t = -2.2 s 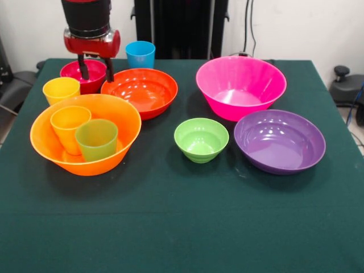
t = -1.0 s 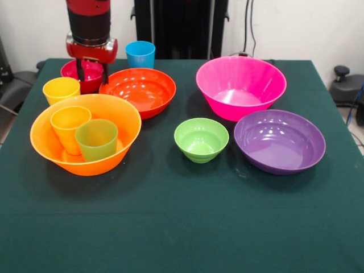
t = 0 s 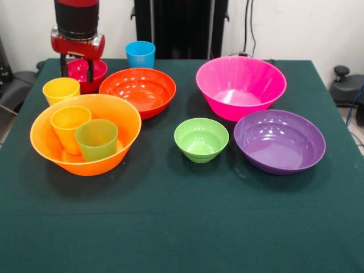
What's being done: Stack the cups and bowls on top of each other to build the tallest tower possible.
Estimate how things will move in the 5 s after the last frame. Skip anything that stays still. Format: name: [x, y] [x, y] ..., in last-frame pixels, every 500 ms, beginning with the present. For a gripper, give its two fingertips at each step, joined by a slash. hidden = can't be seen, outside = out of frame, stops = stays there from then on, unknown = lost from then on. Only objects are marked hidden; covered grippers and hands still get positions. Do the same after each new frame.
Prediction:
gripper: [91, 83]/[74, 80] [97, 90]/[79, 87] [96, 92]/[79, 89] [95, 94]/[78, 91] [96, 90]/[79, 87] [103, 81]/[87, 78] [104, 81]/[87, 78] [110, 82]/[92, 79] [107, 84]/[88, 81] [93, 84]/[74, 79] [86, 85]/[67, 80]

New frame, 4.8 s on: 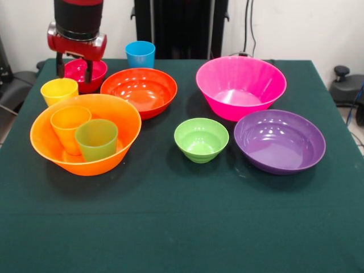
gripper: [89, 84]/[70, 80] [83, 87]/[64, 82] [77, 94]/[57, 89] [85, 99]/[66, 95] [92, 101]/[73, 97] [92, 101]/[73, 98] [83, 102]/[65, 99] [78, 102]/[60, 99] [93, 98]/[76, 96] [102, 94]/[84, 92] [92, 87]/[74, 86]

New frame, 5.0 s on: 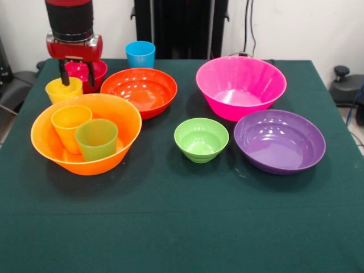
yellow plastic cup: [65, 96] [64, 95] [65, 93] [67, 93] [67, 92] [66, 92] [66, 93] [65, 93] [68, 92] stops
gripper: [92, 87]/[74, 86] [83, 83]/[65, 82] [86, 83]/[68, 82] [98, 86]/[81, 86] [102, 86]/[85, 86] [100, 86]/[82, 86] [98, 86]/[80, 86] [103, 89]/[85, 90] [108, 91]/[90, 92] [96, 92]/[96, 92] [94, 94]/[94, 94]

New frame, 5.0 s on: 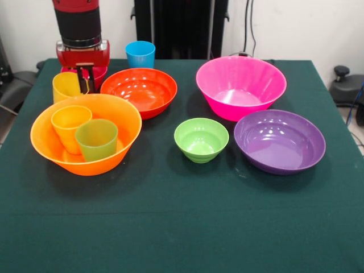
yellow plastic cup: [70, 92] [67, 93] [59, 86] [49, 80] [45, 77] [45, 77] [48, 82] [51, 79] [35, 68] [26, 68] [34, 72]
gripper: [94, 94]/[94, 94] [88, 92]/[88, 92] [78, 80]/[78, 80] [67, 71]/[67, 71] [64, 70]/[64, 70] [64, 70]/[64, 70] [67, 75]/[67, 75] [70, 73]/[70, 73] [54, 60]/[54, 60] [45, 59]/[45, 59] [53, 64]/[53, 64]

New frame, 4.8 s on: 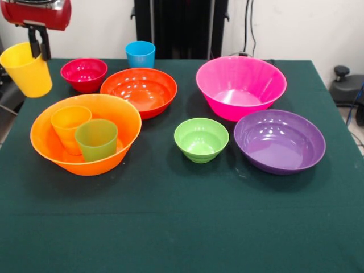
yellow plastic cup: [26, 69] [45, 75] [63, 79] [77, 80] [83, 77] [90, 78] [96, 83] [97, 89] [96, 89] [100, 95] [104, 98]
gripper: [46, 61]/[46, 61] [64, 67]/[64, 67] [85, 71]/[85, 71] [99, 70]/[99, 70] [106, 69]/[106, 69] [113, 69]/[113, 69] [119, 73]/[119, 73] [119, 80]/[119, 80] [118, 81]/[118, 81] [121, 86]/[121, 86] [125, 90]/[125, 90]

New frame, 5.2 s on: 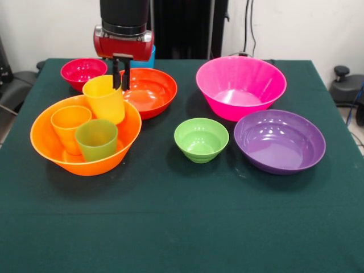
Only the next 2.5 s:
yellow plastic cup: [105, 99] [105, 102] [109, 113] [110, 118] [111, 119] [108, 122]
gripper: [125, 90]/[125, 90] [126, 92]/[126, 92] [130, 101]/[130, 101] [132, 107]/[132, 107] [134, 108]/[134, 108] [147, 108]/[127, 107]

